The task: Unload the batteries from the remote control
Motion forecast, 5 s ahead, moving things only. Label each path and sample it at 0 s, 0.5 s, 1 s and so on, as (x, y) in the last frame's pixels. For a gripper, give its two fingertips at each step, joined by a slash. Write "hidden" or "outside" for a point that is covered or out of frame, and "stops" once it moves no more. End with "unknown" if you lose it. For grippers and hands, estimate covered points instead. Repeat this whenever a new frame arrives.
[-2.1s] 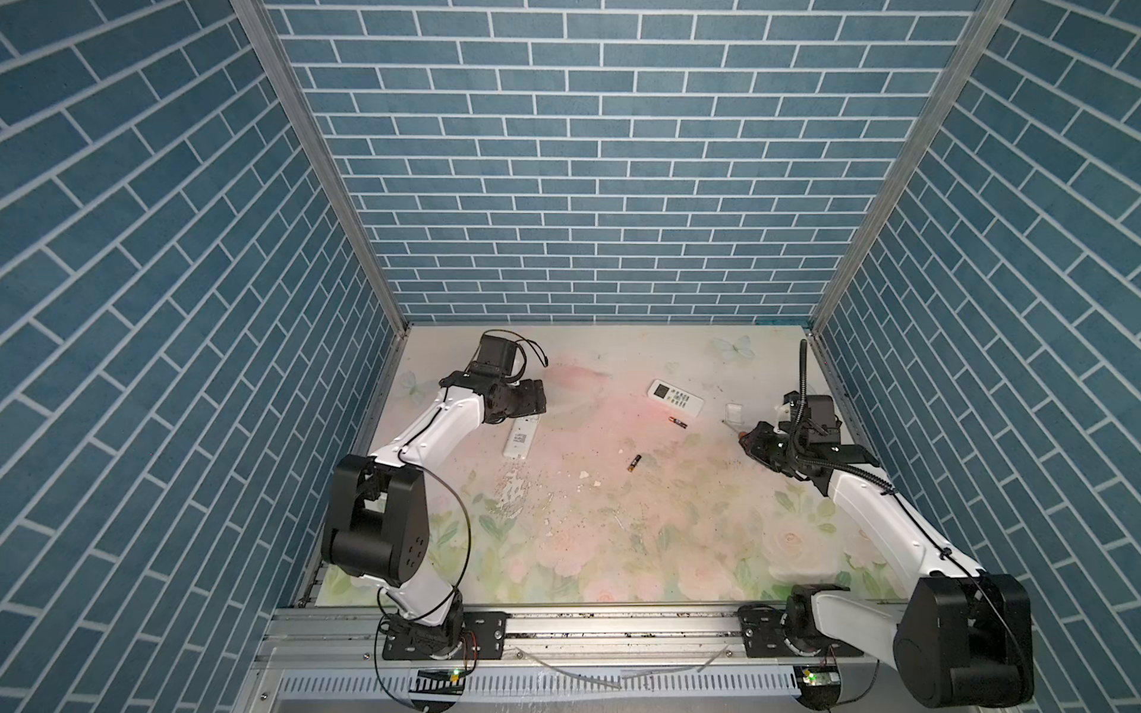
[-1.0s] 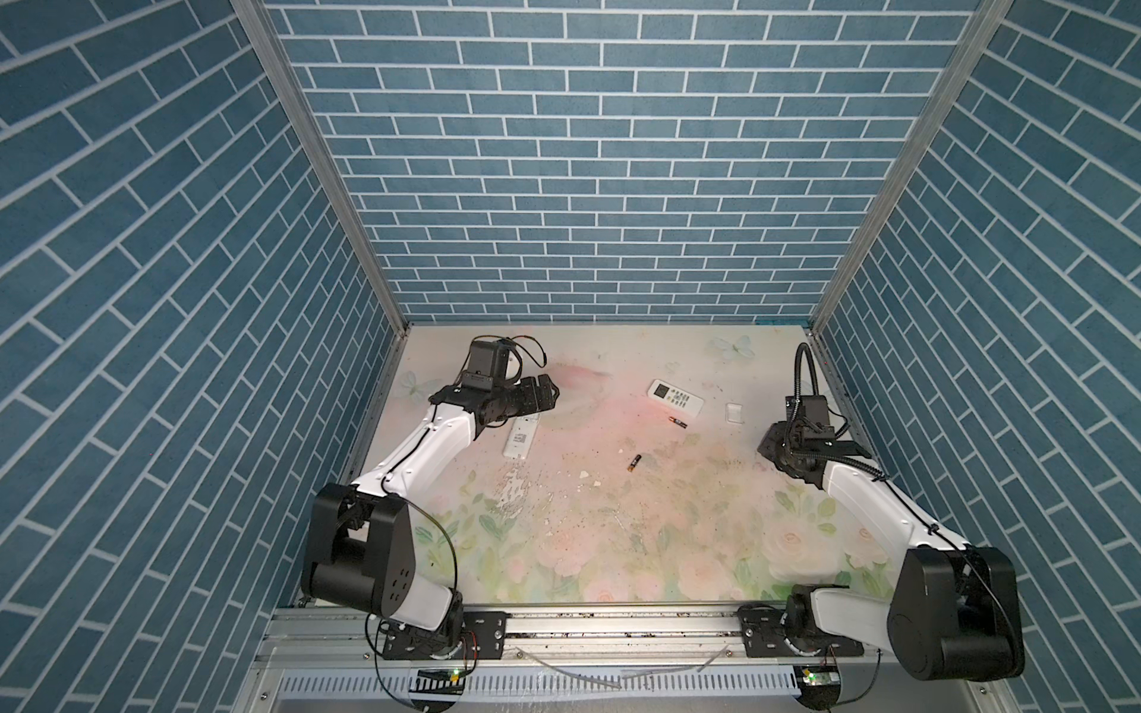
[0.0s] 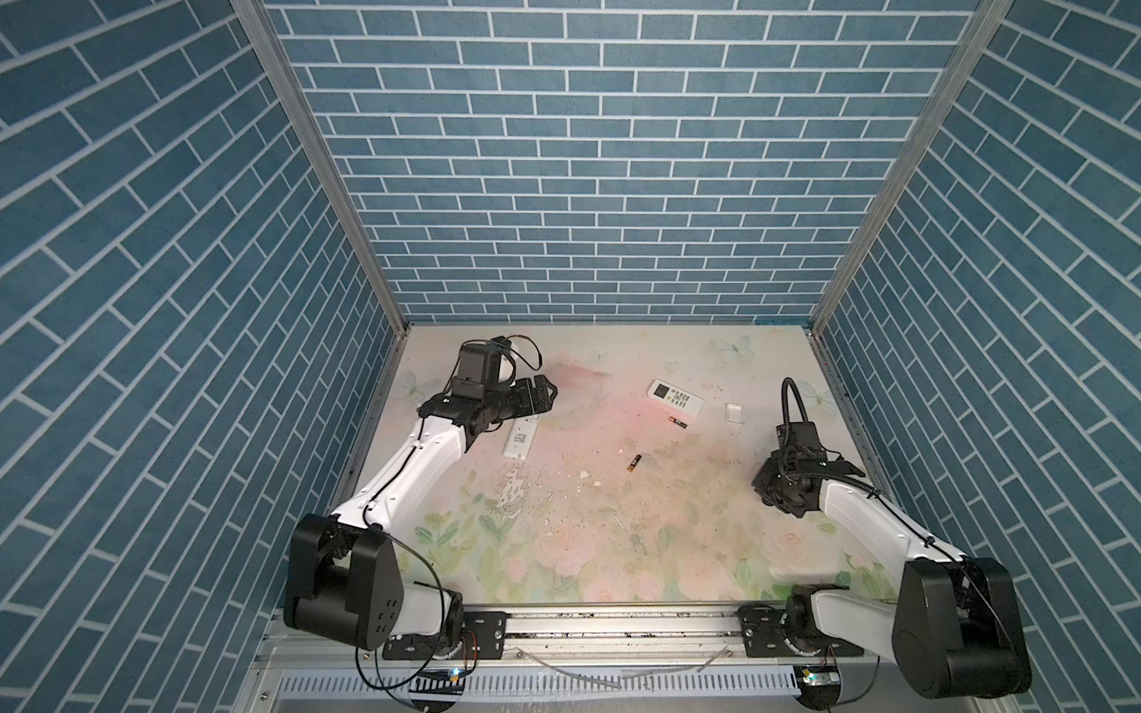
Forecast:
robot's left gripper: (520, 398)/(556, 390) (518, 398)/(556, 389) (516, 398)/(553, 387) (515, 402)/(553, 392) (514, 409)/(553, 400) (518, 414)/(557, 406) (520, 409)/(559, 400) (525, 411)/(564, 403) (528, 414)/(566, 406) (530, 413)/(567, 404) (557, 399)/(590, 389)
robot's right gripper: (761, 487)/(772, 495) (755, 491)/(772, 503) (758, 476)/(778, 489) (731, 437)/(755, 441) (674, 404)/(706, 393) (665, 399)/(692, 385) (663, 407)/(687, 393) (665, 407)/(684, 395) (665, 405)/(682, 394) (665, 405)/(681, 395) (661, 395)/(677, 383)

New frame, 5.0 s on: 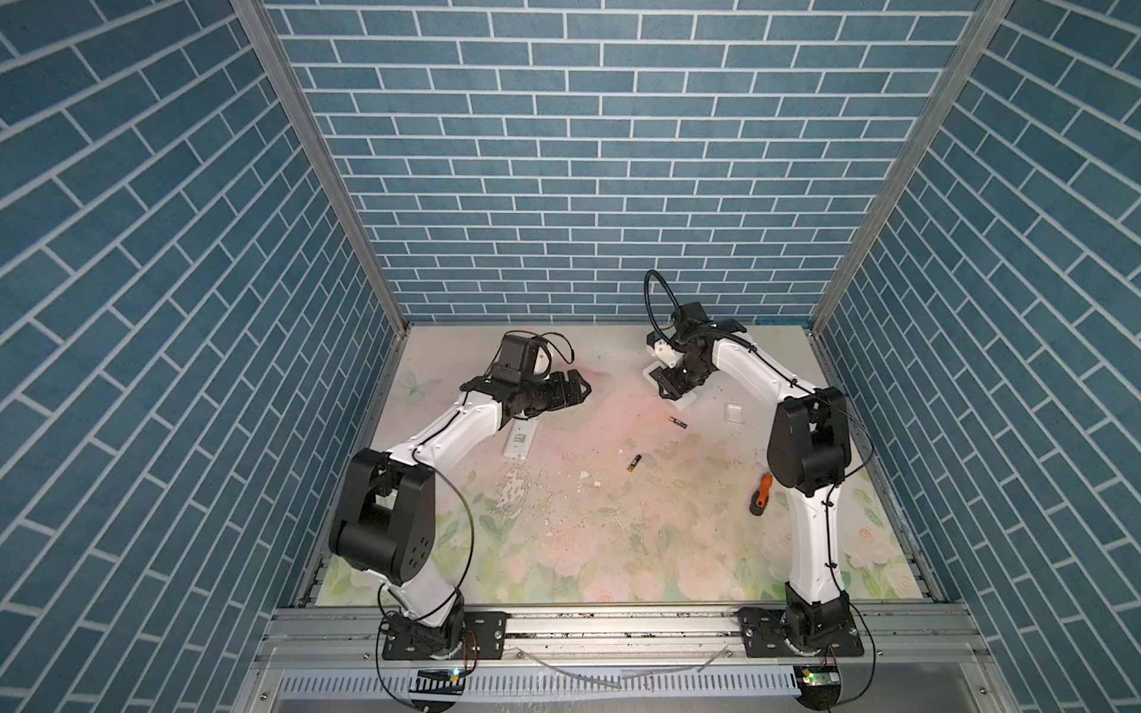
white remote control with display: (669, 385) (649, 390) (645, 393) (641, 394) (640, 393) (639, 391) (633, 379) (622, 349) (619, 340) stops
robot's left gripper: (557, 399)/(590, 389) (601, 378)/(627, 368) (610, 378)/(631, 369) (623, 375)/(633, 370) (628, 369)/(632, 366) (627, 367)/(631, 364) (613, 356)/(616, 353) (604, 329)/(606, 326) (601, 320)/(603, 318) stops
robot's right gripper: (661, 395)/(677, 383) (640, 398)/(655, 384) (635, 403)/(651, 388) (630, 406)/(645, 390) (630, 403)/(646, 388) (627, 399)/(646, 382) (636, 383)/(663, 369) (645, 351)/(660, 357) (634, 337)/(640, 344) (622, 344)/(625, 349) (621, 341)/(623, 344)

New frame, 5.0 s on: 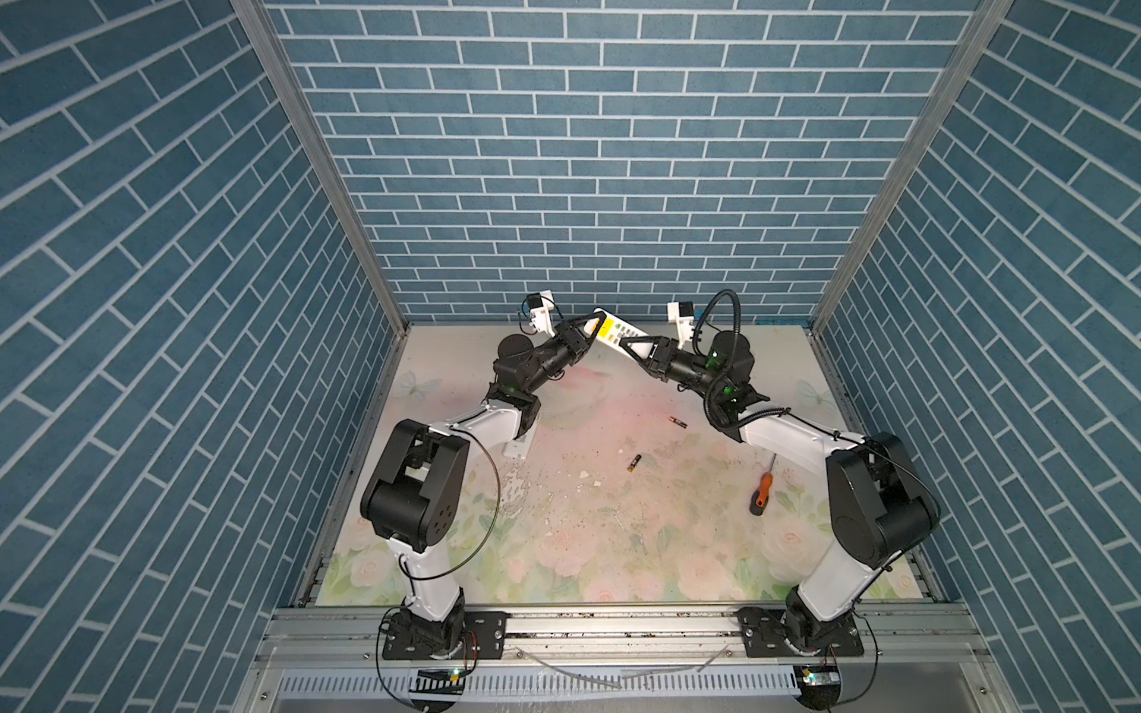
white remote control with display: (620, 335) (619, 344) (625, 363) (629, 389) (622, 408) (619, 412) (608, 409) (598, 406) hidden hidden hidden
robot's left gripper: (603, 317)/(604, 314) (598, 329)/(604, 321) (573, 337)/(581, 325) (577, 373)/(587, 353) (587, 389)/(595, 364) (596, 411)/(605, 385) (601, 411)/(607, 386) (603, 405)/(606, 381) stops
robot's right gripper: (621, 341)/(623, 344) (620, 351)/(623, 352) (628, 371)/(632, 370) (634, 394)/(638, 389) (628, 409)/(632, 402) (624, 411)/(627, 404) (615, 412)/(618, 404) (611, 407)/(613, 399) (601, 402)/(603, 394) (603, 404)/(605, 397) (610, 404)/(611, 396)

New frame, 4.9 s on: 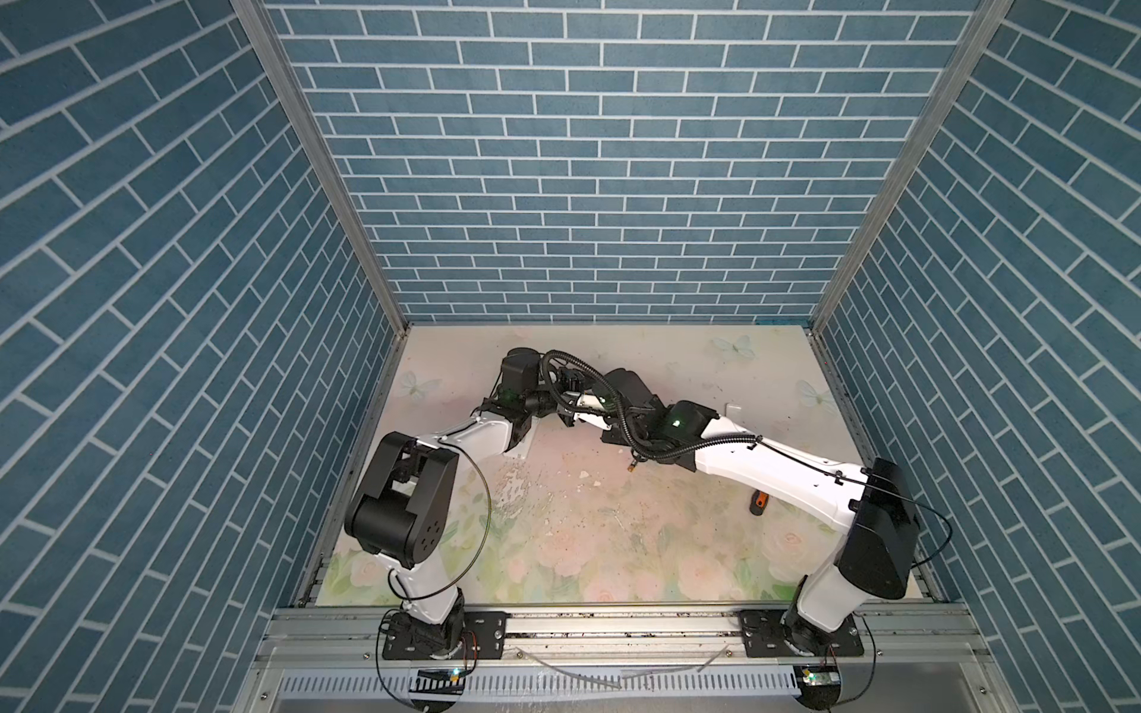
robot's left gripper: (609, 400)/(611, 380) (605, 397)/(606, 378) (605, 390)/(605, 379) (606, 385)/(606, 377) (606, 368)/(606, 361) (600, 363)/(599, 356) (597, 358)/(596, 352) (585, 350)/(586, 345) (580, 335)/(580, 332) stops
robot's right gripper: (608, 404)/(610, 397) (612, 403)/(614, 396) (610, 398)/(612, 391) (610, 396)/(611, 388) (599, 402)/(606, 374) (599, 415)/(616, 368) (618, 413)/(651, 373) (637, 375)/(672, 374) (621, 367)/(645, 381) (606, 371)/(623, 383) (602, 364)/(616, 375)

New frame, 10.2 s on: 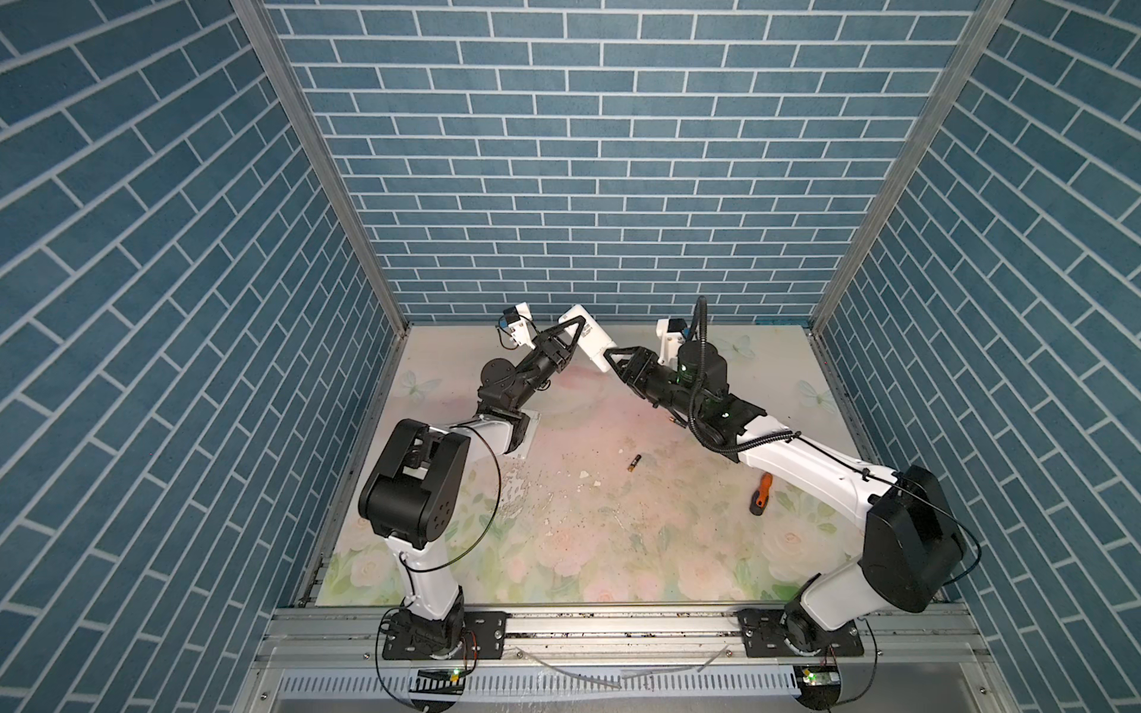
white battery cover: (603, 355) (603, 354) (603, 352) (603, 351) (601, 349) (599, 348) (599, 348) (599, 348) (598, 350) (586, 410) (569, 494)
robot's right gripper: (605, 352)/(614, 362) (606, 353)/(614, 361) (607, 354)/(613, 361) (606, 353)/(612, 360) (604, 350)/(609, 356) (602, 349)/(606, 355) (601, 350)/(605, 355) (600, 352)/(603, 356) (599, 353)/(602, 356) (592, 344)/(593, 345) (619, 340)/(621, 342)

